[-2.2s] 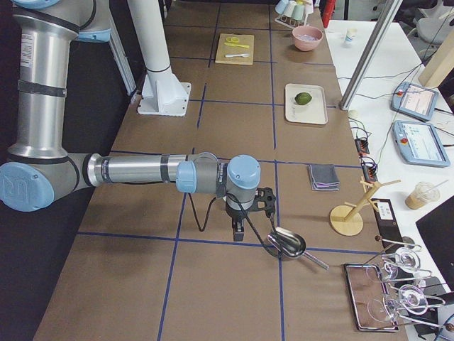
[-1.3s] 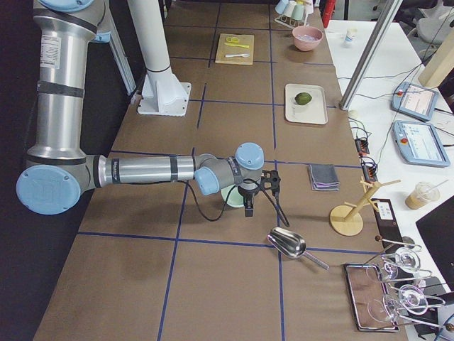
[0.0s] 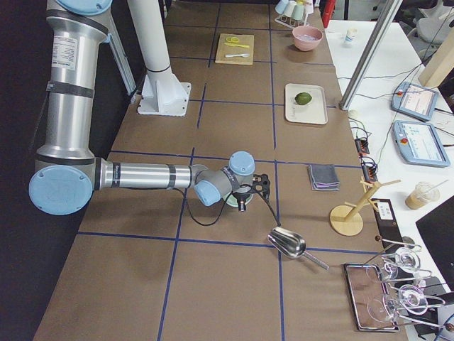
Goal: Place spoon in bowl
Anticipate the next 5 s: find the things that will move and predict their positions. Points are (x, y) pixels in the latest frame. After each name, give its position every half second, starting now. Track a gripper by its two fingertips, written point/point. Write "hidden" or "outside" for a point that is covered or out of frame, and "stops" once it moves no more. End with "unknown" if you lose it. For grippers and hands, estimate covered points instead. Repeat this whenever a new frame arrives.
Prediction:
light green bowl: (237, 195) (244, 161) (251, 128) (253, 107) (249, 98) stops
robot's left gripper: outside outside outside outside outside outside outside outside outside/(247, 2) outside/(255, 1) outside/(256, 5)
robot's right gripper: (241, 202)/(241, 203) (247, 175)/(247, 176) (254, 137)/(254, 137) (248, 110)/(248, 111) (245, 104)/(245, 104) (245, 101)/(245, 102) (245, 100)/(243, 104) (253, 94)/(248, 105) (265, 105)/(263, 119) (268, 141)/(271, 158) (250, 187)/(257, 208)

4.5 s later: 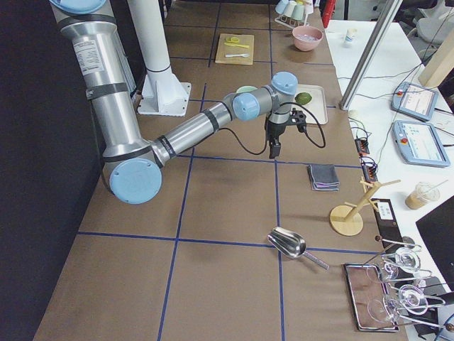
robot's left gripper: outside/(255, 1) outside/(256, 4) (257, 17)/(254, 22) (251, 36)/(250, 42) (241, 48)/(241, 55) (237, 51)/(236, 58) (237, 53)/(236, 59) (236, 55)/(236, 60) (236, 57)/(236, 59) (236, 57)/(236, 58) (237, 64)/(236, 65)
robot's right gripper: (268, 140)/(272, 157) (250, 186)/(257, 207) (237, 201)/(243, 224) stops

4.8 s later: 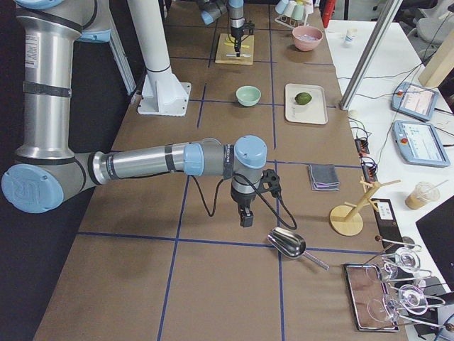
white spoon: (238, 55) (239, 68) (241, 80) (242, 92) stops
robot's left gripper: (237, 58)/(237, 59) (237, 71)/(236, 72) (244, 88)/(243, 90) (246, 91)/(244, 94) (249, 83)/(243, 92) (254, 62)/(250, 69) (264, 29)/(259, 35) (264, 1)/(261, 6) outside outside outside

